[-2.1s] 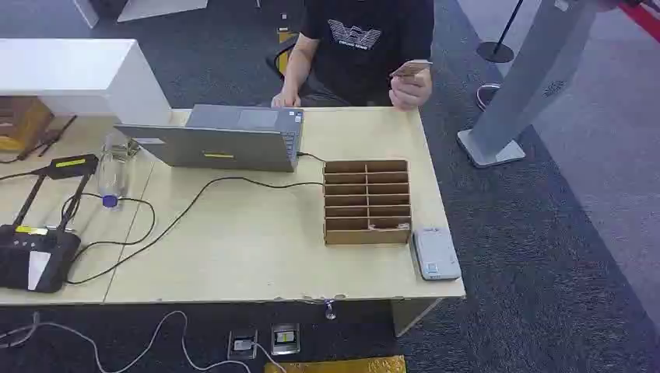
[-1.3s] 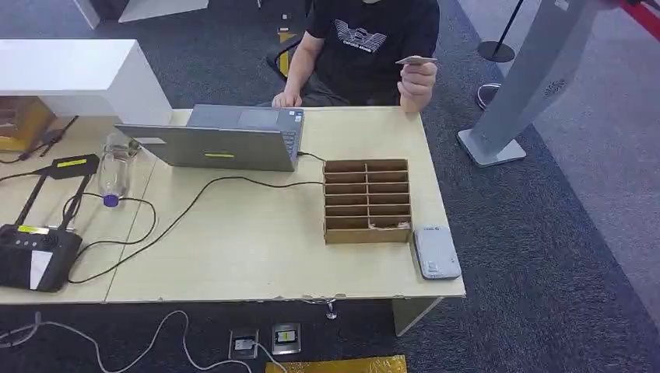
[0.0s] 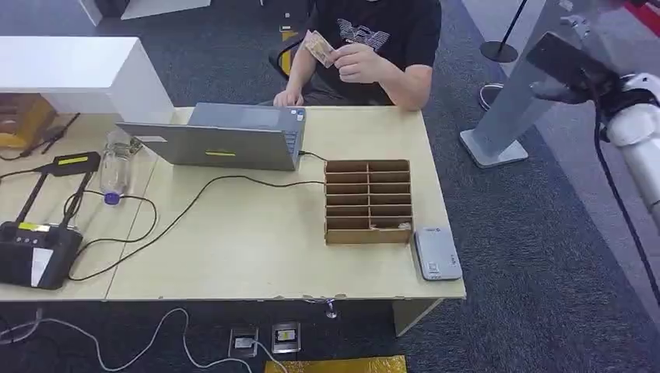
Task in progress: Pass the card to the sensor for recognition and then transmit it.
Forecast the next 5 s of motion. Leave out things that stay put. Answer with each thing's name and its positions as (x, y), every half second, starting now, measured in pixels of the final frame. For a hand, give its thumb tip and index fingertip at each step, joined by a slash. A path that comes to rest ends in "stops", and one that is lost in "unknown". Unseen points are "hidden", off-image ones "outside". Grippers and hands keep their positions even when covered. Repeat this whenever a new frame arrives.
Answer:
beige printed card: (320, 48) (452, 97) (481, 123) hidden hidden (502, 157) (489, 183) (475, 200) (475, 231) (473, 245) (468, 250)
human hand on the right: (334, 52)/(330, 58) (433, 97)/(437, 105) (474, 119)/(473, 131) (475, 116)/(474, 132) (436, 102)/(432, 119) (347, 82)/(344, 96) (327, 81)/(325, 95) stops
five-fingered robot hand: (532, 88)/(562, 21) (487, 122)/(502, 65) (488, 133)/(491, 78) (488, 129)/(487, 96) (492, 133)/(494, 116) (499, 156)/(499, 141) (488, 188)/(485, 174) (474, 204)/(472, 191) (474, 235)/(471, 223) (472, 249)/(469, 236) (469, 254)/(465, 240)

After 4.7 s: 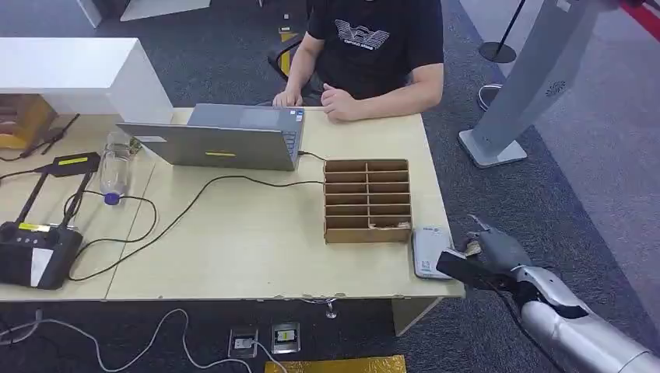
beige printed card: (469, 250) (468, 249) (466, 248) (461, 260) (451, 264) (443, 265) (438, 265) (452, 247) (487, 190) (482, 153) (446, 139)
human hand on the right: (325, 86)/(323, 98) (325, 86)/(323, 98) (326, 86)/(324, 98) (326, 86)/(324, 98) (326, 86)/(324, 98) (326, 86)/(324, 98) (326, 87)/(324, 99) (326, 86)/(324, 98) (335, 75)/(329, 90) (355, 79)/(349, 95) (380, 97)/(374, 112)
five-fingered robot hand: (469, 254)/(466, 241) (468, 253)/(465, 240) (467, 252)/(463, 239) (461, 264)/(455, 252) (451, 268)/(444, 258) (443, 270)/(436, 259) (438, 271)/(430, 260) (453, 253)/(448, 239) (491, 197)/(486, 181) (488, 159)/(480, 144) (450, 146)/(442, 132)

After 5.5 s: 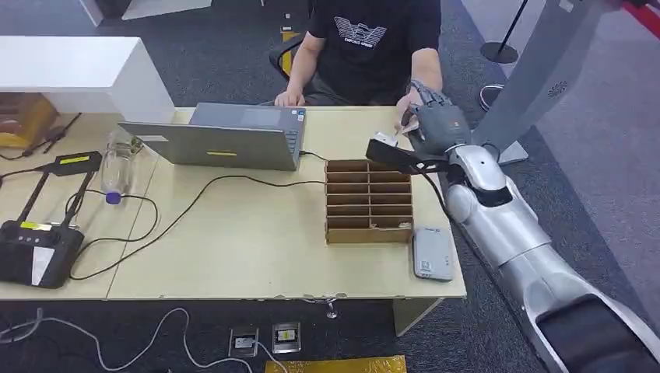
beige printed card: (409, 126) (384, 128) (359, 130) (342, 131) (339, 130) (340, 129) (342, 126) (343, 122) stops
human hand on the right: (404, 115)/(400, 129) (383, 119)/(381, 130) (362, 123)/(362, 132) (349, 127)/(350, 134) (344, 127)/(342, 132) (344, 123)/(340, 129) (343, 119)/(340, 128) (341, 117)/(339, 127) stops
five-fingered robot hand: (411, 133)/(404, 121) (411, 142)/(410, 117) (411, 150)/(415, 114) (417, 174)/(422, 121) (422, 208)/(425, 142) (412, 233)/(420, 171) (399, 246)/(407, 188) (387, 250)/(392, 193) (374, 254)/(376, 198) stops

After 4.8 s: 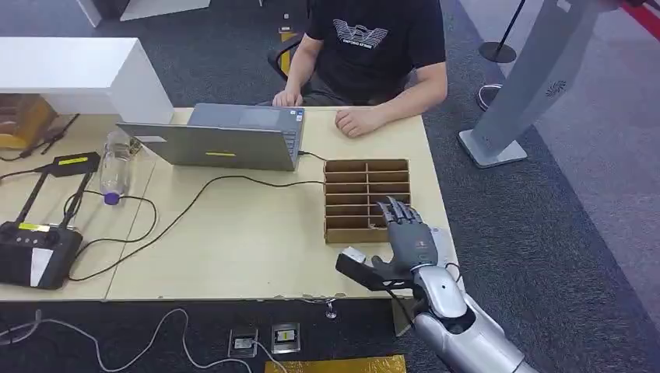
yellowish card: (389, 226) (389, 226) (389, 226) (389, 226) (389, 226) (389, 229) (389, 232) (390, 227) (397, 182) (410, 142) (413, 131)
human hand on the right: (338, 114)/(337, 127) (338, 114)/(336, 126) (337, 113)/(335, 126) (337, 113)/(335, 126) (337, 113)/(335, 126) (337, 113)/(335, 126) (337, 111)/(335, 125) (337, 108)/(336, 124) (339, 104)/(337, 120) (362, 100)/(365, 115) (393, 100)/(402, 118)
five-fingered robot hand: (373, 258)/(378, 203) (373, 258)/(377, 203) (374, 258)/(378, 203) (377, 258)/(380, 205) (381, 255)/(385, 211) (386, 244)/(388, 222) (389, 235)/(388, 223) (389, 230)/(388, 217) (400, 181)/(396, 171) (416, 140)/(408, 133) (420, 130)/(413, 122)

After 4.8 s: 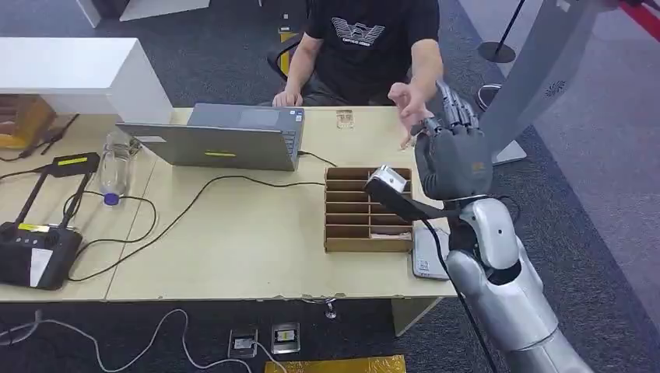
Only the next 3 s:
yellowish card: (415, 139) (410, 119) (417, 141) (393, 99) (353, 107) (342, 108) (335, 106)
human hand on the right: (393, 96)/(404, 115) (393, 105)/(399, 123) (412, 128)/(412, 141) (393, 92)/(389, 101) (353, 100)/(348, 109) (344, 103)/(337, 109) (342, 101)/(336, 107)
five-fingered robot hand: (421, 138)/(414, 131) (419, 117)/(411, 108) (422, 142)/(414, 137) (412, 165)/(424, 110) (486, 157)/(513, 95) outside outside

